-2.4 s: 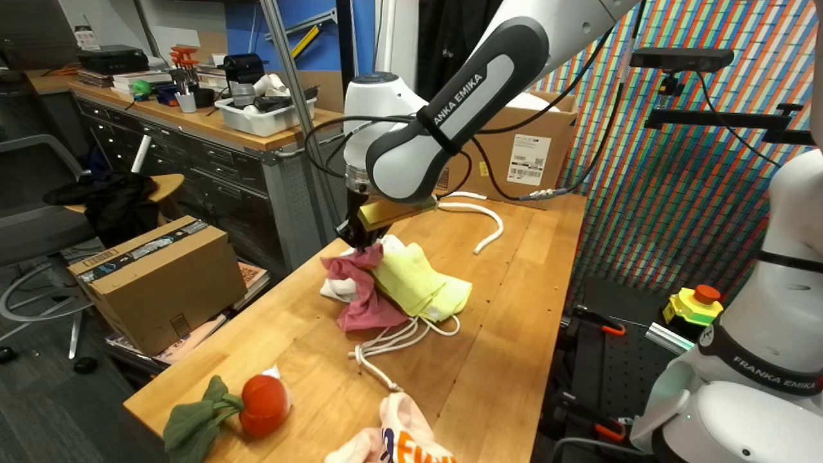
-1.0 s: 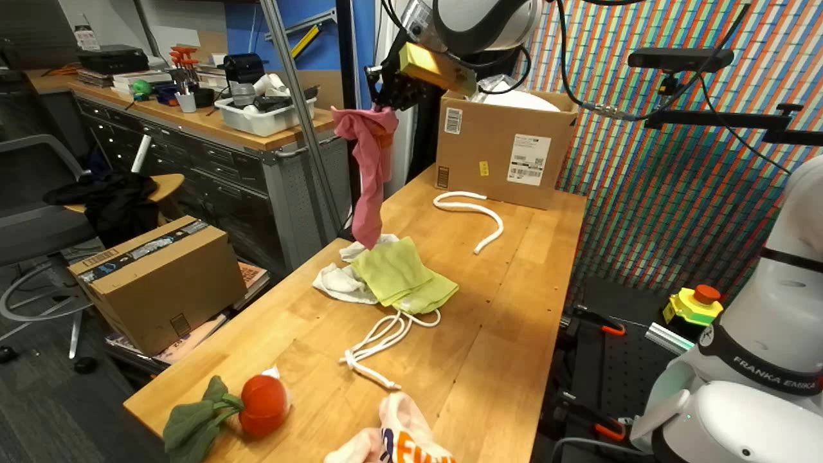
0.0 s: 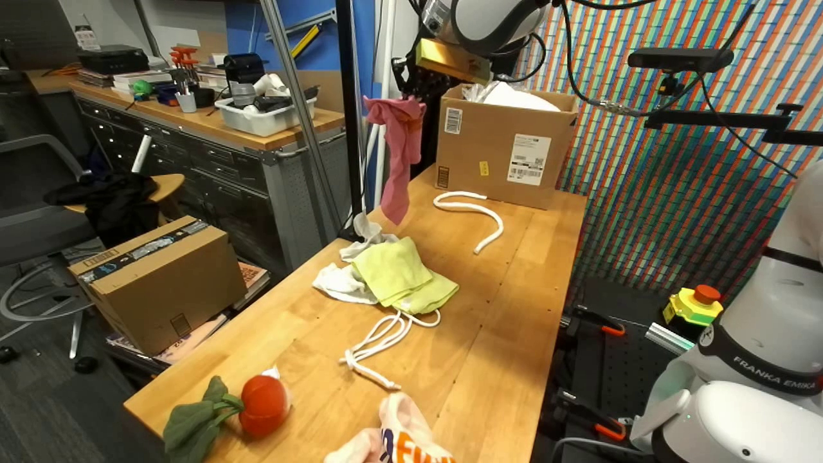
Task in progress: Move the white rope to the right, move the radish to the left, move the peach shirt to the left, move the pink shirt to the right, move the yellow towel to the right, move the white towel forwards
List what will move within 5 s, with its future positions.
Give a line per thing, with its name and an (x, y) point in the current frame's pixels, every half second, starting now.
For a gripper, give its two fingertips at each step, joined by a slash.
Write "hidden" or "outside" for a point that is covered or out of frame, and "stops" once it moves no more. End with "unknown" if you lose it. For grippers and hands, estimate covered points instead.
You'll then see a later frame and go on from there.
pink shirt: (399, 152) (391, 158) (394, 166) (399, 176) (402, 192) (401, 205) (400, 213) stops
gripper: (408, 106)/(404, 105) (398, 117)/(395, 116) (402, 124)/(399, 123) (406, 143)/(403, 142) (408, 166)/(405, 166) (407, 186)/(403, 186) (406, 202)/(403, 202) (413, 203)/(407, 203) (421, 200)/(398, 200) (420, 184)/(387, 187) (434, 185)/(400, 193)

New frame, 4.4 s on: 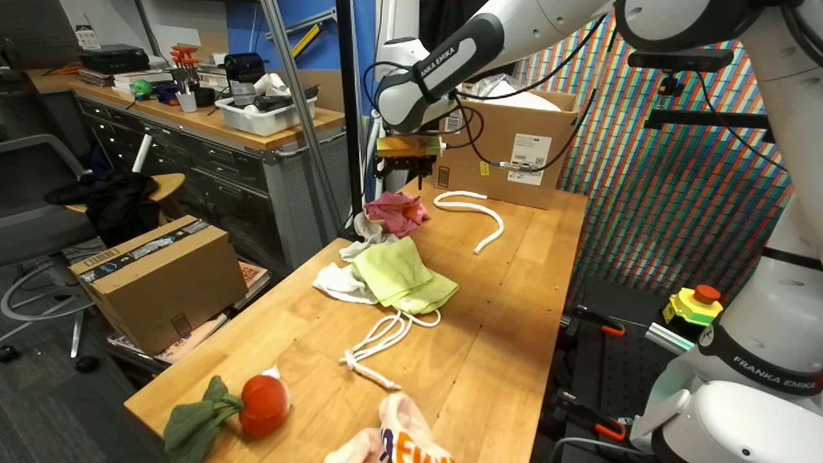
gripper: (420, 187)/(388, 189) (430, 181)/(396, 188) (452, 215)/(420, 232) (457, 246)/(433, 273) (438, 245)/(419, 274) (410, 251)/(389, 278) (394, 265)/(368, 289) (396, 264)/(369, 286) (394, 262)/(366, 283) (396, 263)/(369, 284) (391, 268)/(377, 279)

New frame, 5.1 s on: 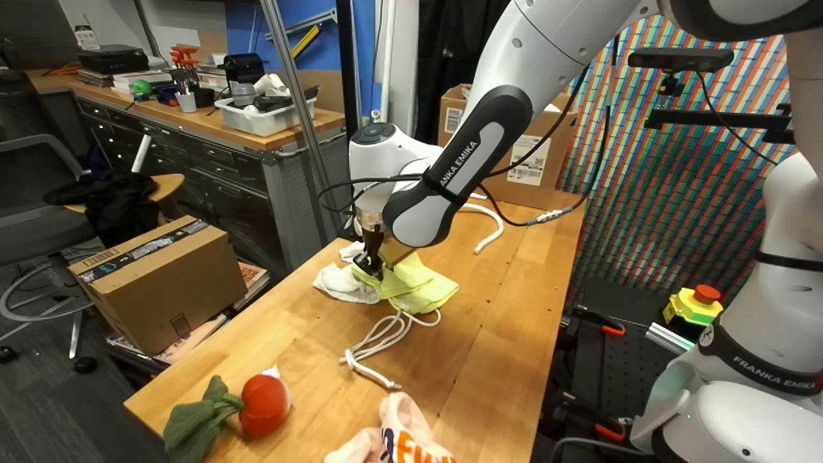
yellow towel: (408, 279) (408, 274) (411, 266) (425, 239) (450, 212) (486, 200) (508, 192) (529, 190) (545, 193) (551, 195) (550, 196)
gripper: (390, 270)/(380, 277) (393, 255)/(390, 257) (410, 222)/(408, 224) (438, 191)/(436, 193) (471, 169)/(468, 171) (508, 153)/(505, 156) (528, 147)/(525, 150) (552, 144)/(549, 147) (568, 150)/(565, 153) (571, 155)/(568, 158) (568, 159)/(566, 161)

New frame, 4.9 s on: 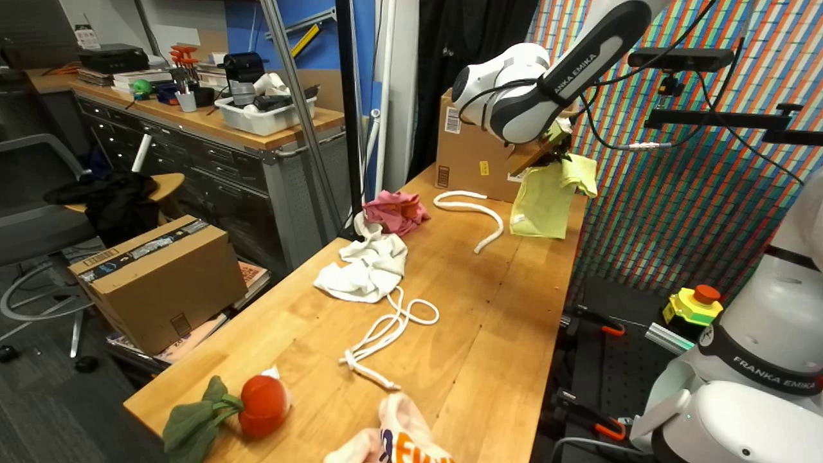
yellow towel: (550, 195) (550, 199) (552, 202) (555, 204) (554, 208) (550, 216) stops
gripper: (569, 158)/(566, 160) (568, 163)/(566, 165) (571, 167)/(568, 169) (575, 170)/(573, 172) (569, 170)/(567, 171) (568, 169)/(555, 175) (559, 171)/(533, 181) (519, 184)/(489, 197) (478, 202)/(446, 219) (435, 226)/(401, 243) (413, 236)/(379, 252)

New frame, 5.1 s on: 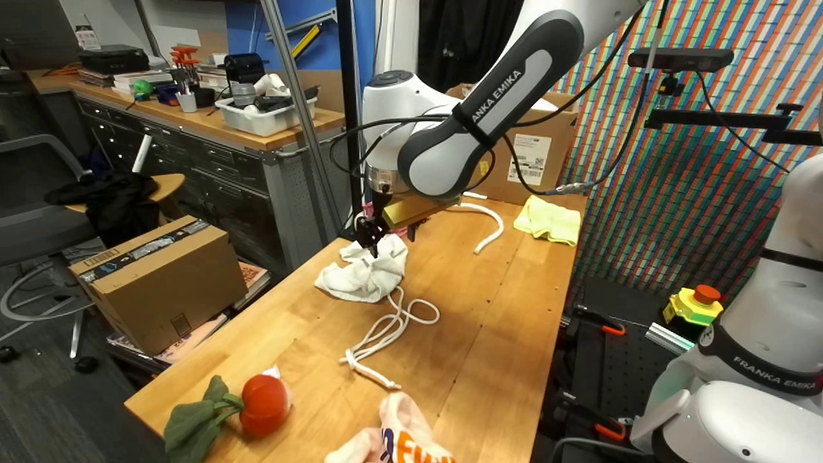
white towel: (364, 266) (364, 266) (364, 266) (364, 266) (364, 266) (365, 265) (368, 262) (370, 258) (381, 252) (419, 242) (458, 232)
gripper: (409, 239)/(376, 255) (404, 246)/(372, 262) (407, 252)/(375, 264) (417, 262)/(386, 272) (413, 266)/(382, 278) (410, 268)/(381, 280) (405, 266)/(392, 271) (396, 258)/(392, 260) (399, 233)/(396, 235) (429, 203)/(426, 206) (471, 193)/(467, 196)

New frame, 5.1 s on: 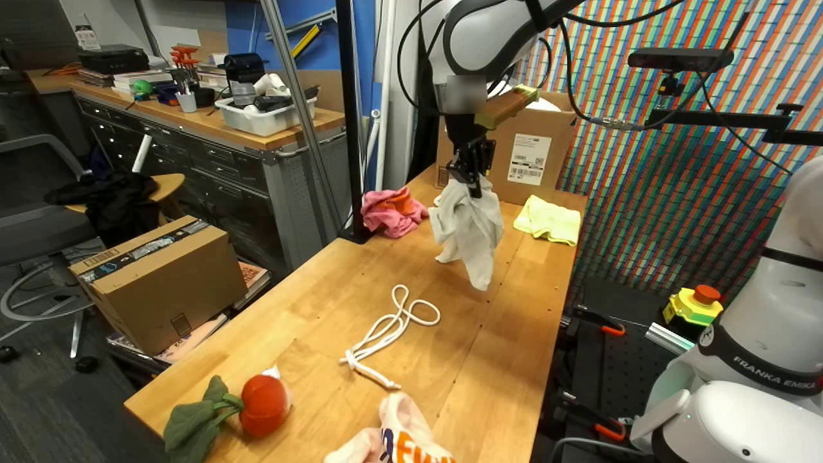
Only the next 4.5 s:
white towel: (468, 229) (506, 239) (522, 260) (517, 275) (511, 291) (507, 300) stops
gripper: (481, 192)/(478, 195) (516, 197)/(514, 199) (528, 220)/(528, 223) (533, 249)/(533, 252) (527, 261)/(528, 264) (510, 265)/(510, 268) (515, 258)/(514, 261) (520, 254)/(519, 263) (521, 243)/(515, 267) (511, 208)/(502, 235)

